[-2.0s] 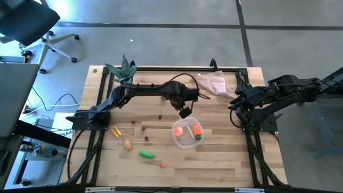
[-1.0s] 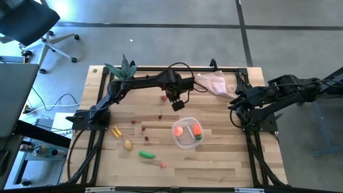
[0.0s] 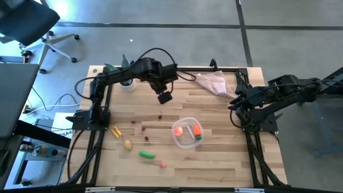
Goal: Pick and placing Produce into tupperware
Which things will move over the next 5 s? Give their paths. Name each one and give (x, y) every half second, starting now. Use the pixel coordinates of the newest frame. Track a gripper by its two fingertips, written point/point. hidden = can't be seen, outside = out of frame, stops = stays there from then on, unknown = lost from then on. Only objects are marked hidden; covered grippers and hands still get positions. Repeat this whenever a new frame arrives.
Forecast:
robot's left gripper: (161, 89)/(161, 89) (162, 95)/(162, 96) (162, 93)/(162, 94) (166, 93)/(166, 94) (164, 92)/(166, 98) (163, 94)/(165, 101) (163, 93)/(166, 101) (162, 93)/(165, 101) (162, 94)/(164, 101) (162, 94)/(164, 101) (164, 96)/(165, 101)

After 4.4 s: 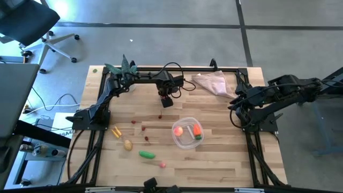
red strawberry: (163, 98) hidden hidden hidden hidden hidden (193, 120) hidden hidden hidden hidden
clear plastic container: (188, 133) (188, 133) (188, 133) (188, 133) (188, 133) (188, 133) (188, 133) (188, 133) (188, 133) (185, 129) (182, 122)
toy peach: (178, 131) (178, 131) (178, 131) (178, 131) (178, 131) (178, 131) (178, 131) (178, 131) (178, 131) (176, 127) (173, 120)
toy carrot: (197, 131) (197, 131) (197, 131) (197, 131) (197, 131) (197, 131) (197, 131) (197, 131) (197, 131) (194, 127) (191, 121)
robot's left gripper: (162, 94)/(164, 101) (163, 96)/(165, 101) (164, 97)/(165, 101) (164, 96)/(165, 100) (164, 95)/(165, 99) (186, 95)/(186, 100) (195, 121)/(195, 126) (191, 126)/(190, 131) (186, 126)/(185, 130) (181, 119)/(181, 124) (180, 110)/(180, 115)

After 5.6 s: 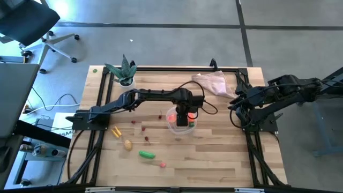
robot's left gripper: (181, 113)/(181, 117) (181, 113)/(181, 117) (180, 112)/(181, 116) (180, 112)/(180, 116) (180, 111)/(180, 117) (172, 111)/(173, 116) (172, 105)/(174, 109) (157, 91)/(160, 95) (152, 110)/(155, 112) (156, 108)/(160, 108) (157, 113)/(161, 114)

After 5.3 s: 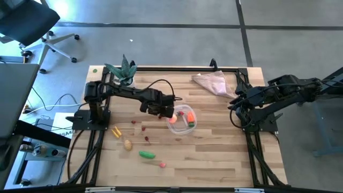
robot's left gripper: (158, 114)/(161, 115) (159, 116)/(163, 117) (159, 117)/(163, 118) (160, 118)/(163, 120) (160, 114)/(163, 115) (160, 113)/(164, 113) (161, 114)/(164, 115) (165, 114)/(169, 114) (164, 113)/(168, 114) (165, 111)/(168, 112) (165, 110)/(169, 111)

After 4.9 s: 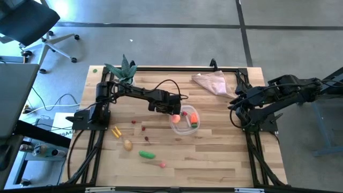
robot's left gripper: (165, 110)/(169, 110) (165, 110)/(169, 111) (165, 111)/(168, 111) (166, 111)/(168, 111) (167, 109)/(169, 109) (179, 106)/(180, 107) (185, 119)/(185, 121) (182, 126)/(182, 128) (179, 125)/(179, 127) stops

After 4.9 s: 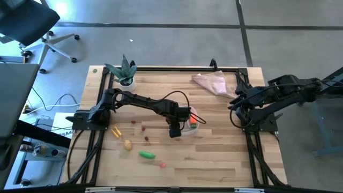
robot's left gripper: (176, 124)/(177, 127) (177, 119)/(178, 123) (165, 109)/(167, 113) (146, 113)/(148, 117) (137, 115)/(139, 118) (129, 115)/(132, 117) (131, 115)/(132, 118) (130, 118)/(131, 121) (130, 117)/(132, 120) (131, 119)/(132, 122) (133, 119)/(134, 123)

